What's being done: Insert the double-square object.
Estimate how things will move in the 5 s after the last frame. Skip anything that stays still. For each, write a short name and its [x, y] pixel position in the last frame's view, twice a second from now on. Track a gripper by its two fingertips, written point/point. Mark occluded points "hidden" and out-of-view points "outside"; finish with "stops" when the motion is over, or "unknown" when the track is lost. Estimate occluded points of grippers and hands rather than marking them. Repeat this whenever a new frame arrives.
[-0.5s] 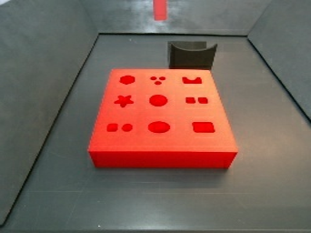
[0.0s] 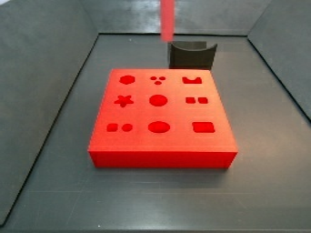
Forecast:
red double-square peg: [168, 12] [176, 21] [184, 31] [193, 41] [207, 56] [213, 64] [209, 68] [205, 72] [206, 73] [209, 74] [201, 68]
gripper: outside [177, 5]/[153, 3] [185, 19]/[164, 14] [205, 35]/[186, 28] [216, 53]/[202, 44] [219, 64]/[210, 53] [212, 69]/[206, 57] [207, 72]/[206, 61] [207, 71]/[205, 61] [212, 73]/[209, 63] [202, 67]/[198, 56]

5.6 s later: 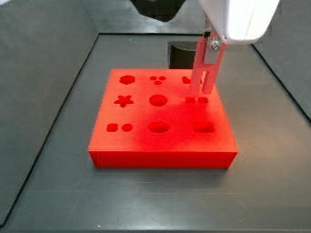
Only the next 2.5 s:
red double-square peg: [207, 65] [203, 69] [203, 72] [202, 75] [200, 77] [200, 86]
gripper: [210, 64]/[205, 53] [206, 67]/[203, 56] [204, 73]/[201, 62] [209, 75]/[205, 63] [203, 76]/[200, 65] [204, 84]/[201, 72]

